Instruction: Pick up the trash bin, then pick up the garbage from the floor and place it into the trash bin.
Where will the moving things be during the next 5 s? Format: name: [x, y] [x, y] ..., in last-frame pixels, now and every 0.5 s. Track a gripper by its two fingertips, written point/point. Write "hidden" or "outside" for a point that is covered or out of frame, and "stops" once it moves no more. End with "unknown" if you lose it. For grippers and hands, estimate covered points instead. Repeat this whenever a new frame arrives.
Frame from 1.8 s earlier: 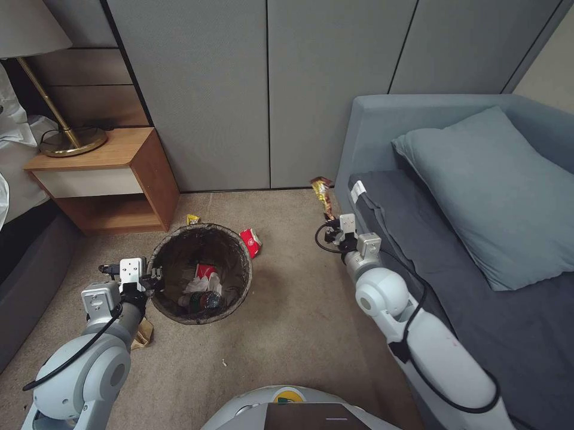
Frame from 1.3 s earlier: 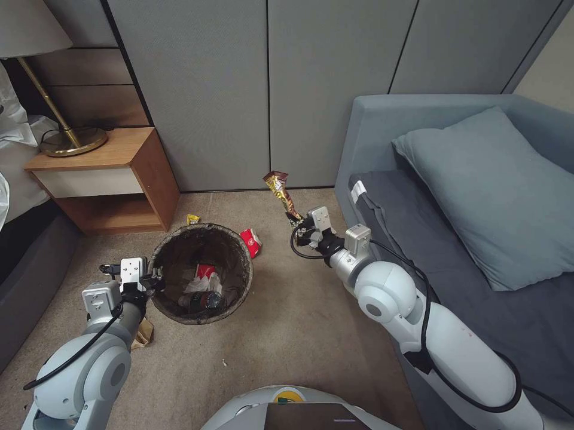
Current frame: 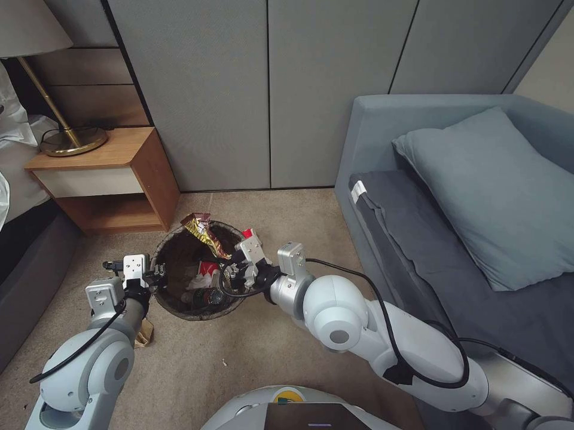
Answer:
brown and gold snack wrapper: [205, 236] [201, 249] [205, 275] stops
flattened red paper cup: [250, 243] [250, 243] [250, 243] [250, 243] [250, 243] [250, 243] [250, 243] [253, 243] [269, 242] [285, 242] [298, 242]
yellow snack wrapper: [193, 229] [193, 229] [193, 229] [193, 229] [193, 229] [193, 229] [193, 229] [196, 228] [215, 224] [233, 220] [248, 217]
robot's right gripper: [218, 261]/[218, 261] [219, 263]/[208, 270] [232, 253]/[201, 271] [253, 214]/[217, 233] [316, 202]/[282, 211] [384, 213]/[345, 218] [402, 234]/[362, 236] [397, 234]/[358, 236] stops

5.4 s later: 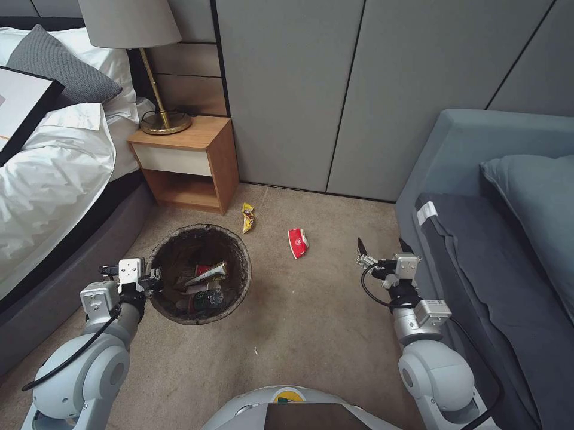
flattened red paper cup: [298, 243] [299, 258] [301, 272] [301, 281] stops
yellow snack wrapper: [248, 218] [246, 229] [245, 239] [245, 247] stops
robot's right gripper: [399, 240]/[360, 239] [398, 241]/[359, 240] [396, 241]/[357, 241] [382, 238]/[346, 238] [354, 244]/[325, 245] [328, 257]/[302, 258] [321, 266]/[297, 267] [314, 273]/[290, 275] [313, 279]/[290, 281] [307, 278]/[296, 279] [303, 279]/[303, 279]

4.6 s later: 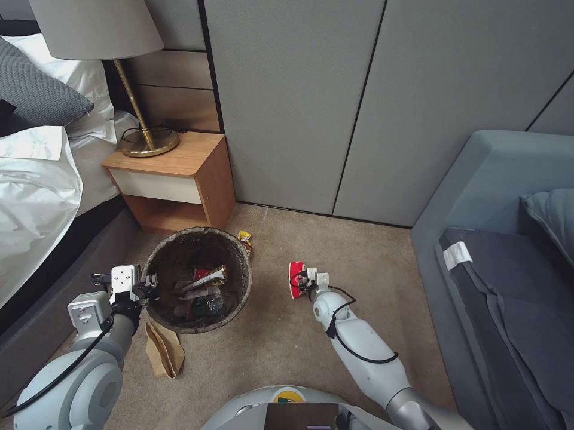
brown and gold snack wrapper: [205, 279] [205, 280] [205, 280] [206, 280] [206, 278] [207, 276] [208, 276] hidden [210, 270] stops
flattened red paper cup: [299, 279] [301, 279] [308, 250] [300, 219] [267, 220] [233, 243] [213, 253] [203, 266] [210, 288] stops
robot's right gripper: [305, 278]/[298, 279] [303, 279]/[303, 279] [310, 249]/[310, 249] [312, 214]/[312, 214] [273, 217]/[273, 217] [237, 246]/[237, 246] [220, 252]/[220, 252] [216, 255]/[207, 261] [227, 248]/[200, 267] [269, 213]/[236, 231] [349, 207]/[314, 216]

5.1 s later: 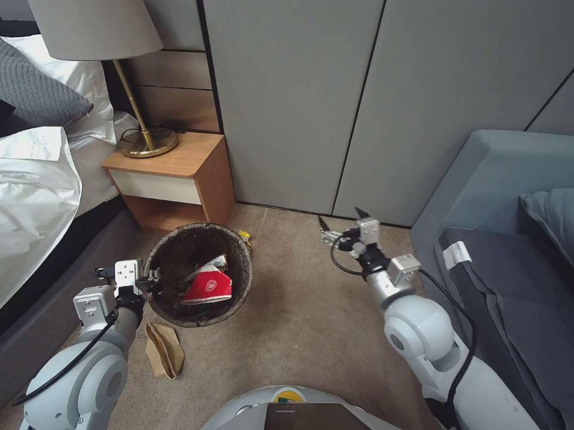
yellow snack wrapper: [245, 247] [245, 247] [249, 247] [258, 246] [274, 245] [291, 245] [309, 246] [313, 247] [314, 248] [315, 251] [317, 257]
robot's right gripper: [361, 210]/[325, 217] [397, 232]/[357, 234] [402, 233]/[361, 235] [407, 234]/[367, 234] [408, 233]/[368, 233] [409, 235]/[369, 234] [409, 236]/[369, 235] [413, 238]/[372, 236] stops

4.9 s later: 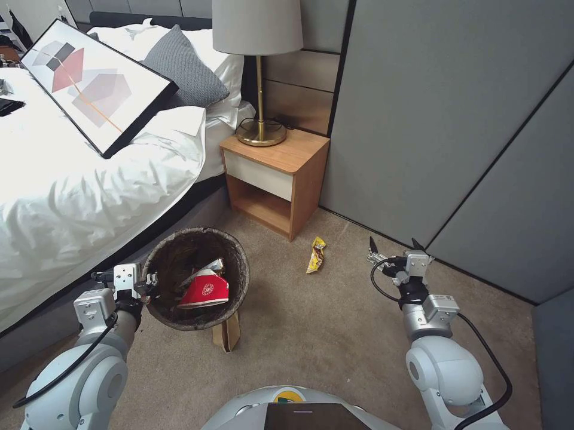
yellow snack wrapper: [317, 255] [318, 262] [318, 270] [318, 272] [318, 272] [318, 272] [318, 272] [318, 272] [318, 272] [317, 272] [322, 261]
robot's right gripper: [413, 240]/[372, 238] [413, 241]/[373, 239] [413, 241]/[372, 239] [398, 238]/[362, 237] [363, 254]/[335, 252] [337, 257]/[312, 254] [328, 266]/[303, 264] [328, 268]/[304, 267] [328, 270]/[305, 269] [324, 271]/[307, 270] [319, 272]/[315, 271]

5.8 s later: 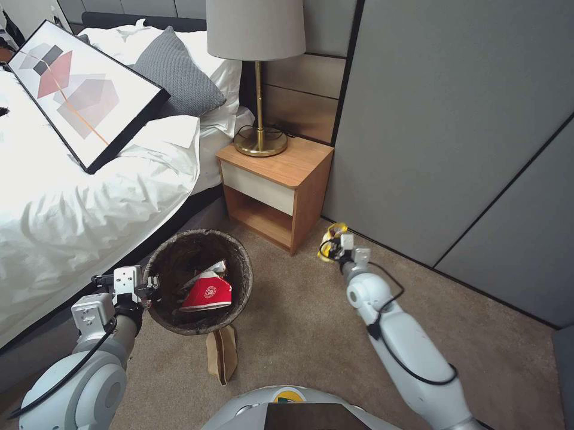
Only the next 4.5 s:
yellow snack wrapper: [331, 242] [316, 221] [288, 214] [244, 236] [213, 266] [198, 285] [184, 298] stops
robot's right gripper: [332, 239]/[332, 239] [334, 210]/[334, 210] [287, 204]/[287, 204] [236, 228]/[236, 228] [208, 267]/[208, 267] [206, 270]/[198, 278] [210, 257]/[183, 282] [259, 197]/[225, 222] [338, 194]/[302, 208] [405, 228]/[363, 231]

